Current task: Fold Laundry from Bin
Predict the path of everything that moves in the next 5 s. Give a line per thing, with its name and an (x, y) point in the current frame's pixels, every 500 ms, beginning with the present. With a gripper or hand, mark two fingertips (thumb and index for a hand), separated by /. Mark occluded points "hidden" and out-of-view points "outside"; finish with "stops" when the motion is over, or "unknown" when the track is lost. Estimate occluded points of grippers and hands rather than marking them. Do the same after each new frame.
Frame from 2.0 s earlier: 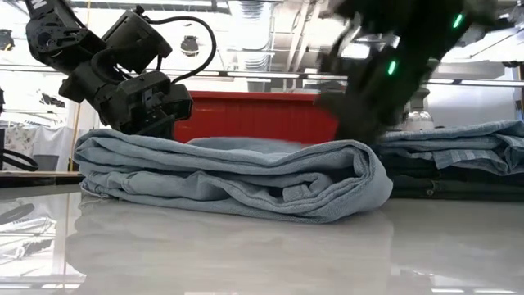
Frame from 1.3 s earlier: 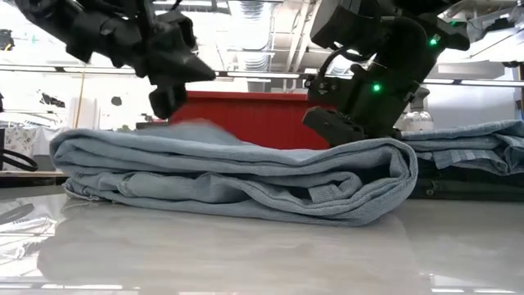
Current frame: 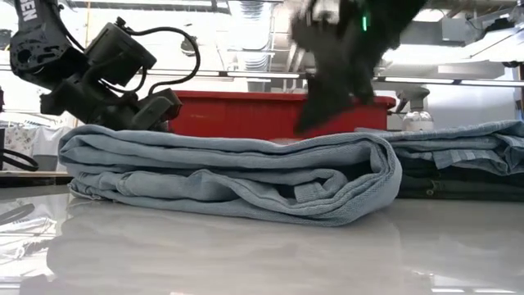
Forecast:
folded light blue jeans: (232, 176) (237, 180) (239, 183) (237, 184) (233, 185) (231, 185) (229, 185) (226, 185) stops
robot's left gripper: (187, 187)/(187, 187) (196, 179)/(196, 179) (225, 134)/(225, 134) (188, 178)/(188, 178) (171, 135)/(171, 135) (116, 42)/(116, 42) (60, 62)/(60, 62) (68, 156)/(68, 156) (47, 197)/(47, 197) (41, 196)/(41, 196) (36, 132)/(36, 132)
robot's right gripper: (291, 142)/(292, 142) (240, 128)/(240, 128) (238, 263)/(238, 264) (243, 264)/(243, 264) (244, 265)/(244, 265) (240, 257)/(241, 257) (232, 250)/(233, 250) (230, 248)/(230, 248) (252, 115)/(252, 115) (315, 160)/(315, 160) (319, 214)/(319, 214)

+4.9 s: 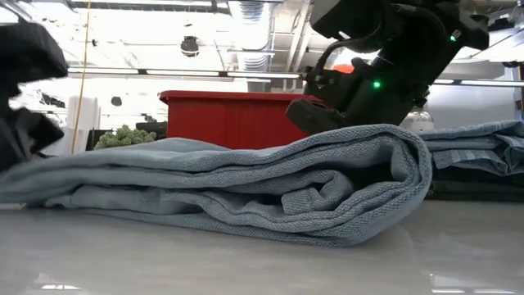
robot's left gripper: (15, 175)/(15, 175) (103, 32)/(101, 28) outside outside outside (90, 108)/(101, 85) (79, 145)/(93, 128) (76, 135)/(88, 91) (94, 141)/(111, 103) (100, 159)/(117, 130) (98, 166)/(114, 141)
robot's right gripper: (319, 219)/(319, 219) (314, 183)/(316, 183) outside/(310, 22) outside/(265, 22) (245, 88)/(244, 113) (322, 44)/(317, 79) (374, 15)/(411, 41) (399, 53)/(453, 89) (366, 125)/(423, 153) (362, 133)/(420, 163) (360, 182)/(416, 219)

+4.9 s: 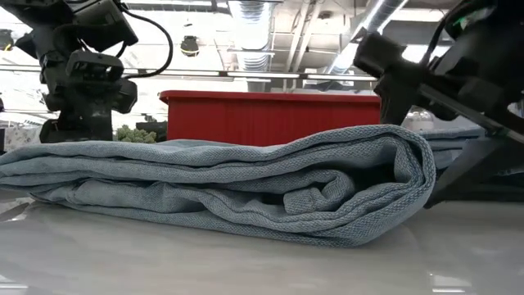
folded light blue jeans: (224, 186) (224, 186) (224, 185) (224, 185) (224, 184) (222, 184) (221, 182) (193, 176) (243, 141) (314, 98) (381, 66)
robot's left gripper: (93, 166)/(109, 141) (97, 178)/(115, 150) (101, 171)/(114, 133) (109, 152)/(115, 113) (100, 165)/(105, 120) (105, 190)/(118, 157) (100, 206)/(120, 176) (116, 191)/(118, 189) (161, 138)/(162, 135) (217, 75)/(218, 71) (289, 61)/(291, 58)
robot's right gripper: (360, 178)/(417, 216) (353, 186)/(408, 221) (353, 187)/(409, 223) (351, 188)/(406, 223) (351, 188)/(406, 222) (351, 188)/(406, 222) (333, 189)/(383, 220) (308, 229)/(313, 233) (339, 149)/(343, 152) (389, 73)/(393, 75) (418, 63)/(421, 64)

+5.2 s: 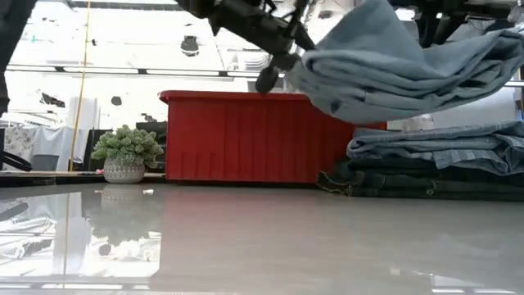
folded light blue jeans: (405, 70) (423, 89) (428, 103) (435, 109) (437, 112) (435, 116) (432, 121) (431, 125) (431, 125) (433, 129) (434, 131)
robot's left gripper: (327, 63)/(328, 60) (341, 91)/(342, 89) (347, 100)/(348, 98) (349, 112)/(351, 109) (348, 109)/(357, 93) (341, 106)/(348, 81) (323, 105)/(332, 83) (322, 105)/(329, 82) (327, 65)/(330, 38) (347, 62)/(355, 37) (376, 98)/(386, 78)
robot's right gripper: (418, 69)/(421, 69) (452, 90)/(455, 90) (489, 108)/(493, 108) (500, 113)/(503, 113) (490, 117)/outside (456, 77)/(489, 77) (425, 53)/(446, 62) (414, 65)/(432, 78) (422, 118)/(445, 128) (423, 145)/(447, 152) (422, 146)/(446, 153)

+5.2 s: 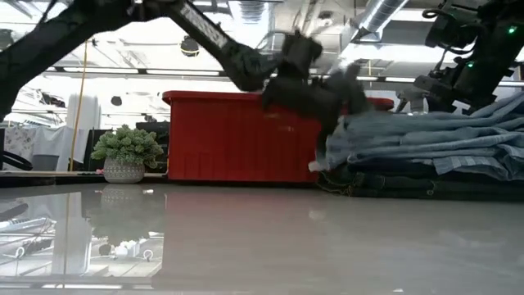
robot's left gripper: (375, 133)/(387, 117) (372, 152)/(380, 140) (391, 76)/(390, 56) (386, 57)/(387, 38) (358, 115)/(365, 103) (335, 104)/(341, 91) (383, 63)/(387, 47) (384, 91)/(387, 85) (391, 11)/(391, 11) outside (271, 31)/(271, 31)
robot's right gripper: (422, 146)/(446, 153) (422, 147)/(447, 154) (408, 113)/(427, 121) (421, 91)/(439, 100) (436, 96)/(453, 105) (453, 98)/(467, 107) (491, 98)/(503, 107) (511, 102)/(514, 105) (508, 96)/(509, 98) (437, 8)/(437, 9) (335, 33)/(335, 33)

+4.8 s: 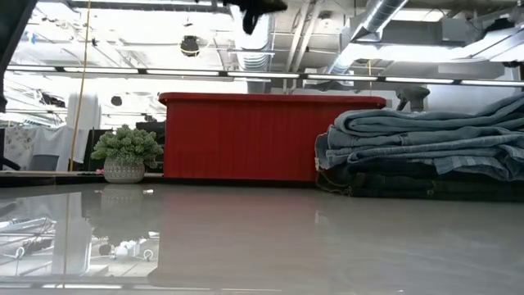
black garment: hidden hidden hidden hidden hidden hidden hidden hidden hidden (278, 108) (262, 70)
human hand: outside outside outside outside outside outside outside (85, 97)/(180, 101) (75, 34)/(182, 20) outside outside
robot's left gripper: (286, 3)/(286, 3) (263, 57)/(263, 57) (261, 110)/(261, 110) (266, 120)/(266, 120) (274, 122)/(274, 122) (277, 110)/(278, 108) (289, 133)/(294, 126) (282, 164)/(285, 163) (286, 145)/(286, 145) (273, 71)/(273, 71) outside
robot's right gripper: (377, 6)/(378, 7) (310, 58)/(311, 58) (299, 114)/(299, 113) (311, 119)/(311, 119) (311, 119)/(312, 119) (295, 119)/(297, 120) (304, 91)/(311, 95) (304, 90)/(311, 94) (306, 84)/(312, 88) (316, 61)/(322, 64) (320, 12)/(320, 16)

